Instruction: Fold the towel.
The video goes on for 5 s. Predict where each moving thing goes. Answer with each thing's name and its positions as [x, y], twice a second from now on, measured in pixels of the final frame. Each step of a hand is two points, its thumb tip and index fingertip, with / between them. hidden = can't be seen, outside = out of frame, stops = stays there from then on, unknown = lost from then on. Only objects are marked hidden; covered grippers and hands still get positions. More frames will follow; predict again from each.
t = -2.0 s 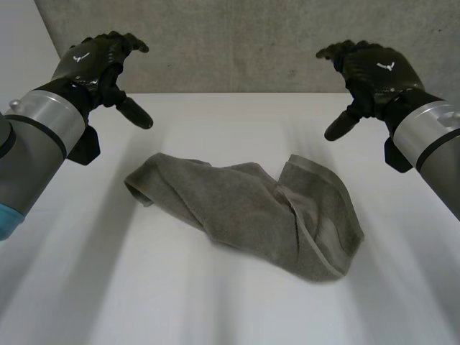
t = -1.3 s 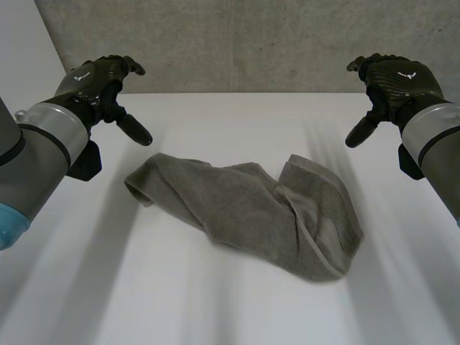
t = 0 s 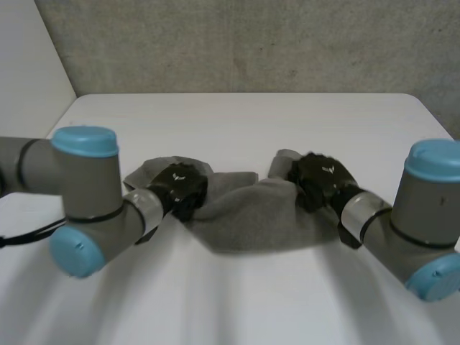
gray towel: [248, 204] [244, 211] [240, 218] [238, 222] [238, 223] [237, 223] [237, 224] [238, 224] [238, 225] [235, 199] [232, 174]
left robot hand: [191, 216]/[204, 190] [200, 214]/[217, 186] [209, 211]/[229, 182] [216, 211]/[236, 184] [218, 214]/[235, 194] [221, 217]/[233, 204] [217, 215]/[229, 202] [211, 212]/[224, 199] [206, 208]/[218, 195] [182, 197]/[192, 180] [158, 185]/[165, 165]
right robot hand: [303, 206]/[290, 176] [304, 220]/[288, 192] [306, 234]/[286, 209] [308, 244]/[287, 220] [312, 247]/[290, 224] [316, 250]/[294, 228] [316, 253]/[294, 231] [315, 256]/[293, 234] [314, 259]/[293, 236] [317, 229]/[300, 207] [319, 200]/[307, 178]

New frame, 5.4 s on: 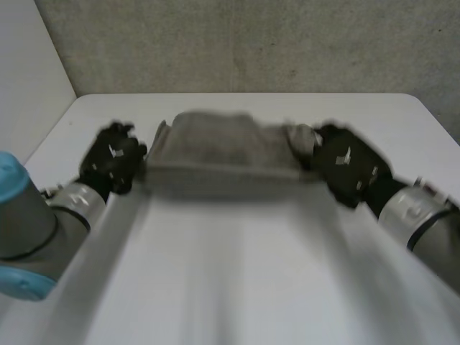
gray towel: [230, 153] [237, 184] [237, 188] [234, 188] [236, 187] [248, 186] [247, 175] [245, 133] [251, 154] [261, 186] [267, 198]
left robot hand: [139, 176]/[144, 153] [146, 195]/[153, 177] [138, 207]/[143, 190] [123, 206]/[128, 188] [108, 196]/[114, 178] [94, 181]/[102, 163] [97, 147]/[104, 131] [113, 86]/[119, 69] [122, 158]/[128, 140] [128, 179]/[135, 163] [131, 185]/[141, 164]
right robot hand: [321, 176]/[313, 155] [332, 228]/[312, 206] [342, 240]/[321, 220] [346, 235]/[330, 216] [365, 211]/[354, 195] [410, 167]/[399, 153] [405, 117]/[395, 105] [381, 59]/[371, 42] [387, 151]/[376, 134] [400, 158]/[388, 145] [402, 162]/[386, 141]

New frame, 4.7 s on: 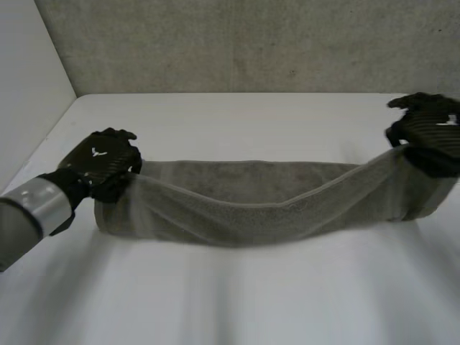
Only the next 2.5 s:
gray towel: [266, 200] [267, 197] [268, 194] [269, 190] [267, 189] [256, 181]
left robot hand: [130, 182]/[137, 167] [131, 188]/[144, 162] [132, 193]/[150, 157] [133, 199]/[156, 152] [134, 200]/[156, 148] [144, 176]/[154, 121]
right robot hand: [405, 153]/[393, 142] [399, 167]/[382, 141] [393, 182]/[371, 141] [387, 196]/[359, 140] [385, 210]/[355, 155] [382, 217]/[351, 162]

